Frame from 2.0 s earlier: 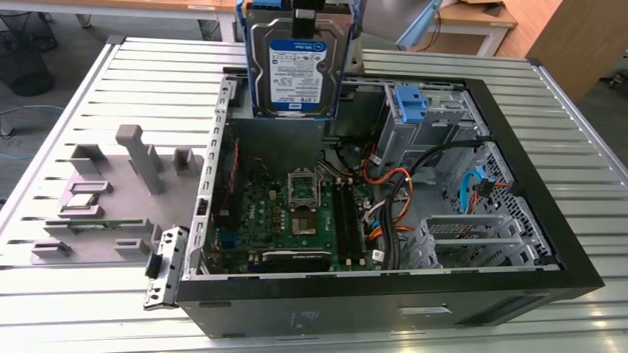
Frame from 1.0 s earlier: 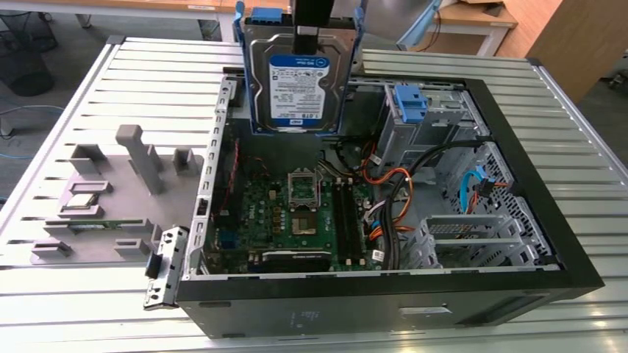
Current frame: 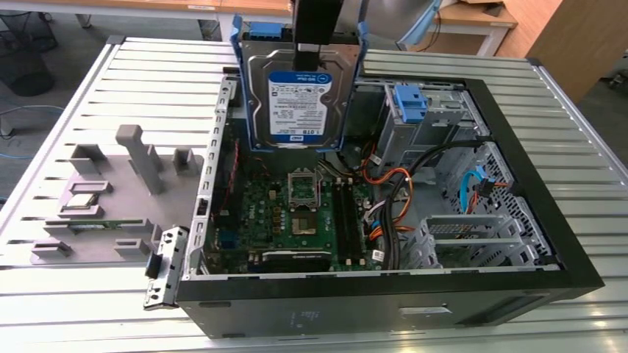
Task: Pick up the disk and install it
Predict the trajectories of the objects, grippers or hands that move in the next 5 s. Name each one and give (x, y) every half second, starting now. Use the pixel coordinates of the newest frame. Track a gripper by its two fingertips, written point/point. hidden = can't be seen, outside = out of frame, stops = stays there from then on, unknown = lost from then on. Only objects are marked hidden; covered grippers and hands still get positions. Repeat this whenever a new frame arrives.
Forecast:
hard disk in blue caddy: (298, 88) (298, 95) (299, 100) (299, 106) (300, 109) (307, 110) (317, 111) (333, 112) (350, 112) (368, 113) (386, 113)
gripper: (299, 52)/(300, 69) (300, 58)/(300, 76) (300, 64)/(301, 83) (300, 69)/(301, 87) (301, 72)/(301, 90) (304, 73)/(304, 91) (317, 73)/(318, 91) (333, 73)/(335, 92) (351, 74)/(354, 92) (369, 74)/(373, 92) (387, 74)/(392, 92)

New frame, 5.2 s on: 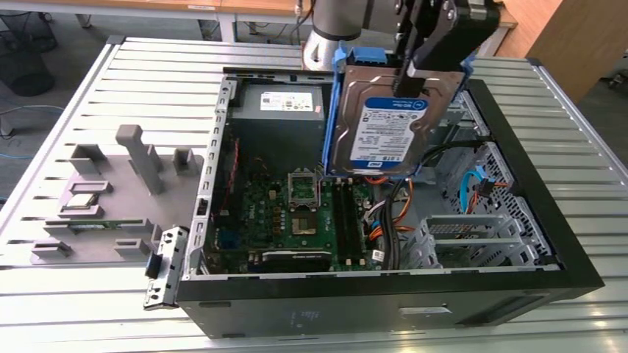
hard disk in blue caddy: (392, 114) (405, 114) (415, 116) (421, 121) (427, 125) (432, 129) (438, 133) (442, 138) (447, 144) (451, 149) (458, 152)
gripper: (395, 74)/(400, 92) (411, 75)/(417, 92) (420, 76)/(426, 94) (426, 80)/(433, 98) (432, 84)/(439, 102) (437, 89)/(445, 108) (442, 93)/(450, 113) (448, 98)/(455, 118) (453, 103)/(461, 124) (458, 109)/(467, 130) (464, 112)/(473, 134)

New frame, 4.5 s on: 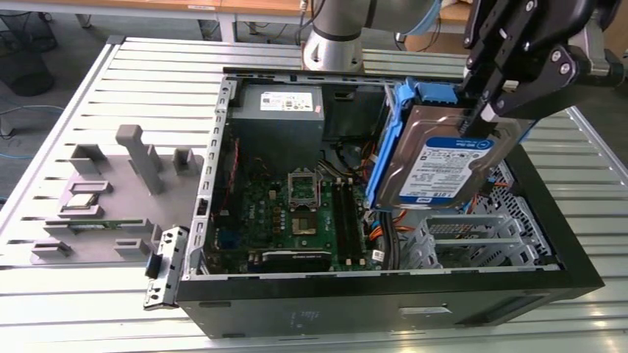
hard disk in blue caddy: (451, 149) (458, 152) (469, 153) (482, 153) (496, 155) (508, 157) (517, 160) (520, 164) (521, 167) stops
gripper: (458, 109)/(467, 130) (464, 112)/(473, 134) (476, 113)/(486, 134) (491, 113)/(502, 134) (508, 114)/(519, 135) (523, 115)/(535, 136) (531, 119)/(543, 140) (534, 124)/(547, 145) (534, 127)/(547, 149) (534, 131)/(547, 152) (535, 132)/(548, 154)

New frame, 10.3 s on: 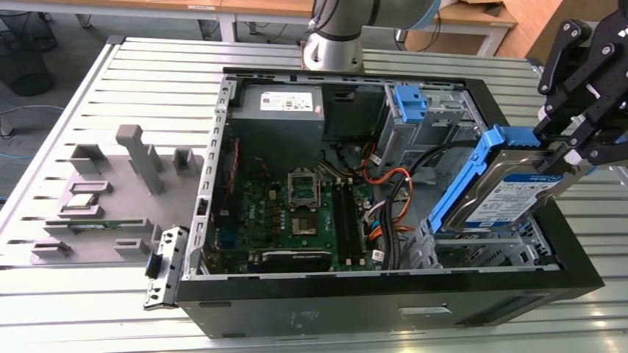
hard disk in blue caddy: (518, 181) (519, 182) (519, 182) (519, 182) (519, 182) (518, 183) (516, 184) (515, 185) (513, 187) (510, 189) (505, 193)
gripper: (533, 144)/(546, 166) (533, 145)/(546, 166) (533, 145)/(546, 167) (533, 145)/(545, 167) (532, 146)/(545, 167) (531, 146)/(544, 168) (530, 148)/(543, 169) (528, 150)/(541, 171) (528, 151)/(540, 172) (525, 154)/(537, 176) (520, 160)/(531, 182)

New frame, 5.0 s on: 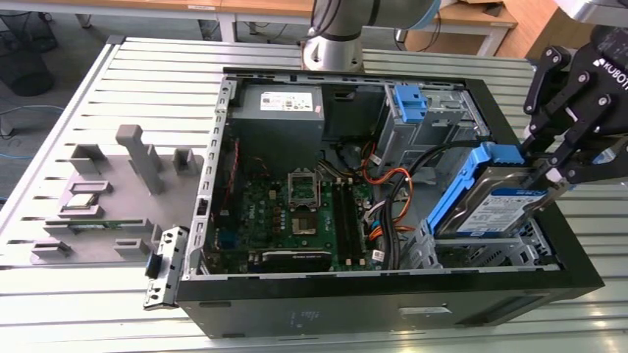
hard disk in blue caddy: (505, 193) (500, 197) (496, 202) (491, 206) (488, 210) (484, 213) (479, 219) (473, 225) (467, 232) (461, 238) (461, 238)
gripper: (520, 160)/(531, 182) (515, 166)/(526, 187) (510, 172)/(521, 193) (506, 178)/(516, 199) (502, 183)/(511, 204) (498, 189)/(507, 209) (495, 192)/(504, 213) (495, 192)/(504, 213) (494, 190)/(505, 215) (493, 192)/(504, 217) (490, 194)/(501, 220)

